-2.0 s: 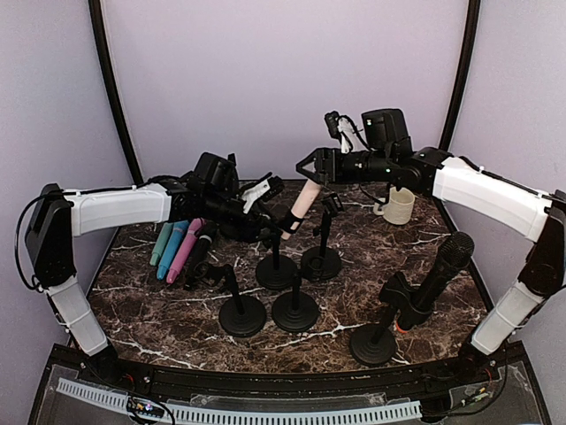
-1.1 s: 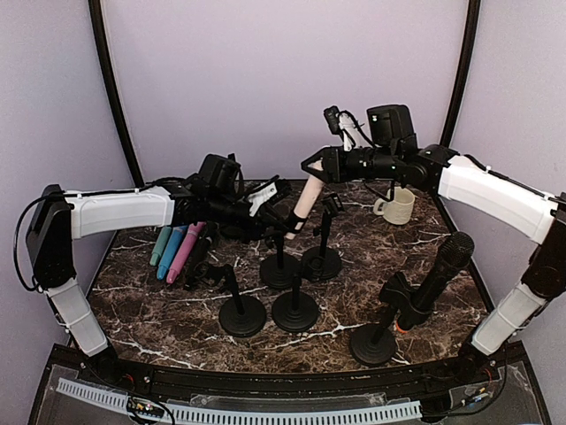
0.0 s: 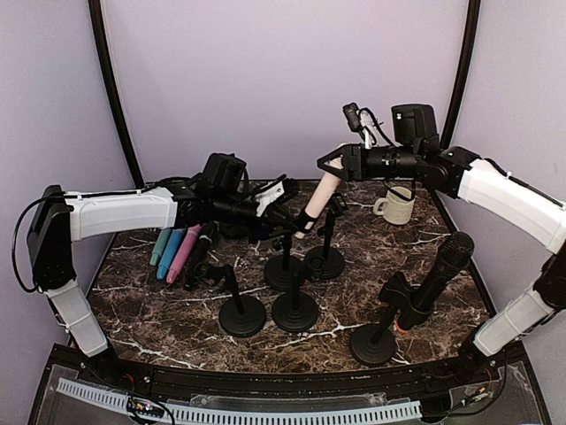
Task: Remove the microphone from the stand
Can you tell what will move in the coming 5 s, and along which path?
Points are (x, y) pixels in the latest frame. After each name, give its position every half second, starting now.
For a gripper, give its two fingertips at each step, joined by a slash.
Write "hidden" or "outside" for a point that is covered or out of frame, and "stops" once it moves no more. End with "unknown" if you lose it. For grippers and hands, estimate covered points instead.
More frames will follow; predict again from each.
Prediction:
pale peach microphone: (322, 192) (327, 192) (330, 191) (333, 190) (339, 179) (354, 138) (353, 130) (331, 154) (310, 177) (297, 189) (261, 199)
robot's left gripper: (292, 222)/(293, 230) (296, 224)/(298, 231) (297, 224)/(299, 232) (298, 223)/(300, 231) (300, 223)/(302, 231) (296, 224)/(299, 233) (280, 201)/(292, 228) (297, 155)/(309, 183) (315, 183)/(322, 198) (315, 185)/(320, 195) (258, 197)/(267, 202)
robot's right gripper: (321, 161)/(331, 160) (327, 160)/(338, 160) (330, 160)/(342, 161) (333, 158)/(344, 159) (337, 156)/(349, 158) (371, 85)/(382, 89) (367, 97)/(376, 100) (329, 121)/(334, 121) (310, 143)/(316, 141) (308, 149)/(314, 146) (341, 111)/(361, 109)

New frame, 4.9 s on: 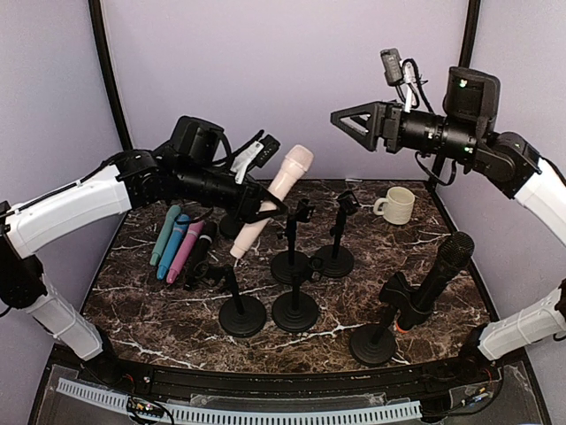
pale peach microphone: (273, 198) (172, 207) (144, 217) (149, 225) (153, 235) stops
robot's left gripper: (274, 201)/(282, 207) (171, 211)/(180, 212) (143, 220)/(153, 221) (149, 233)/(158, 234) (149, 236)/(163, 238) (146, 234)/(161, 235) (141, 190)/(160, 196) (289, 182)/(300, 215) (390, 240)/(388, 277) (395, 256)/(392, 290) (393, 259)/(392, 292)
robot's right gripper: (334, 117)/(352, 114) (382, 117)/(406, 121) (400, 129)/(424, 134) (406, 129)/(429, 136) (407, 129)/(429, 137) (409, 130)/(431, 137) (410, 131)/(433, 138) (406, 136)/(426, 140) (429, 158)/(447, 158) (467, 218)/(466, 210) (450, 247)/(447, 236)

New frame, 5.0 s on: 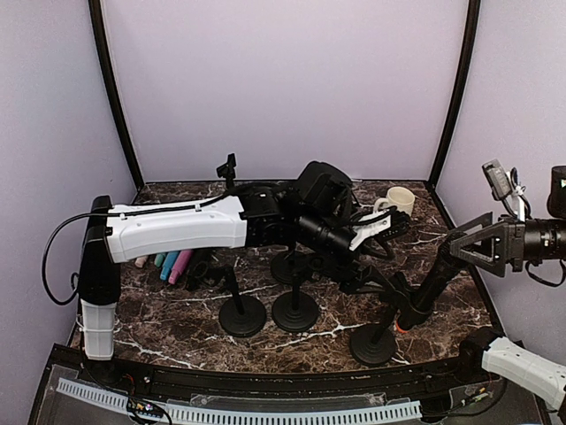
black microphone with orange end: (437, 278) (434, 274) (437, 270) (441, 268) (445, 256) (449, 241) (450, 218) (441, 174) (421, 170) (401, 177) (382, 184)
black stand with wide clamp: (386, 322) (387, 320) (391, 318) (393, 317) (391, 311) (387, 305) (382, 294) (371, 277) stops
robot's left gripper: (393, 259)/(392, 292) (394, 267)/(393, 299) (396, 267)/(395, 299) (401, 269)/(401, 301) (401, 282)/(400, 298) (400, 281)/(400, 293) (374, 252)/(377, 264) (356, 237)/(368, 265) (344, 179)/(363, 212) (383, 178)/(402, 210) (384, 186)/(399, 207)
robot's right gripper: (450, 246)/(448, 235) (442, 240)/(442, 231) (433, 233)/(434, 224) (433, 231)/(434, 222) (433, 235)/(434, 226) (438, 227)/(441, 218) (455, 159)/(459, 156) (458, 115)/(462, 116) (435, 113)/(435, 114) (413, 122)/(409, 122) (398, 126)/(395, 125)

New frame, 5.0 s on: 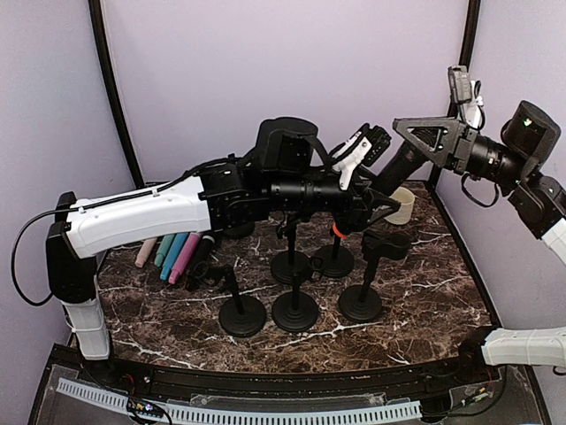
black microphone with orange end: (382, 183) (383, 193) (363, 183) (247, 138) (196, 216) (211, 246) (215, 256) (219, 262) (225, 268) stops
robot's left gripper: (384, 186)/(399, 207) (384, 198)/(393, 213) (360, 191)/(371, 203) (244, 150)/(256, 154) (196, 226)/(207, 227) (210, 256)/(221, 256) (216, 266)/(227, 266) (215, 270)/(229, 271) (213, 259)/(231, 260) (178, 198)/(200, 194) (128, 208)/(149, 201)
robot's right gripper: (398, 126)/(395, 124) (392, 133)/(391, 132) (401, 122)/(407, 121) (414, 109)/(437, 118) (426, 117)/(453, 129) (425, 129)/(452, 141) (429, 130)/(456, 143) (430, 134)/(457, 147) (430, 135)/(458, 148) (402, 146)/(432, 155) (422, 198)/(450, 209)

